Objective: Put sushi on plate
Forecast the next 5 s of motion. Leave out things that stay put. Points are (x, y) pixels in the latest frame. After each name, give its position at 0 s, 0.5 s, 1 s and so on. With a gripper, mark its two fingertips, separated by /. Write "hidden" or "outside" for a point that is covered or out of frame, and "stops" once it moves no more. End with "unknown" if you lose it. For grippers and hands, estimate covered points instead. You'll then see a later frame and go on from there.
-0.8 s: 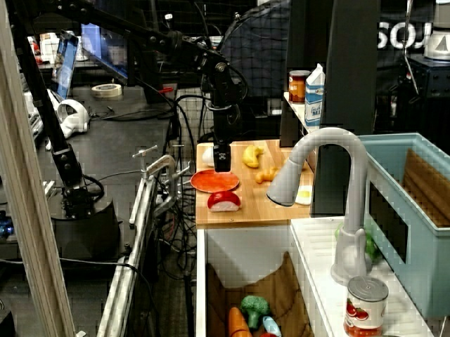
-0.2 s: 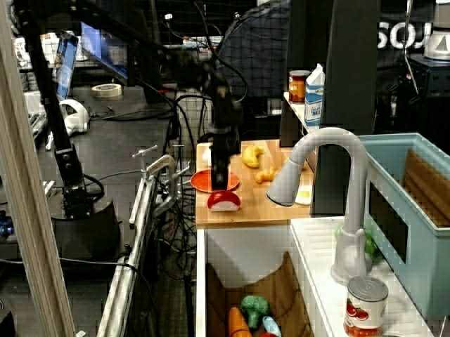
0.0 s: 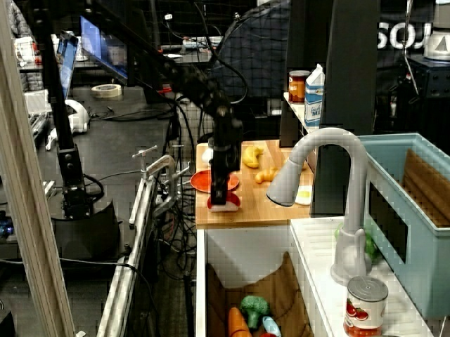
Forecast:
red and white sushi: (224, 201) (225, 200) (230, 191) (234, 152) (224, 138) (205, 162) (194, 179) (198, 179) stops
black robot gripper: (218, 205)/(220, 187) (215, 213)/(219, 195) (220, 202)/(223, 189) (223, 161)/(226, 150) (215, 147)/(218, 136) (215, 156)/(216, 142) (215, 162)/(214, 146) (215, 162)/(214, 146) (215, 162)/(214, 146) (219, 146)/(218, 131) (223, 130)/(222, 116)

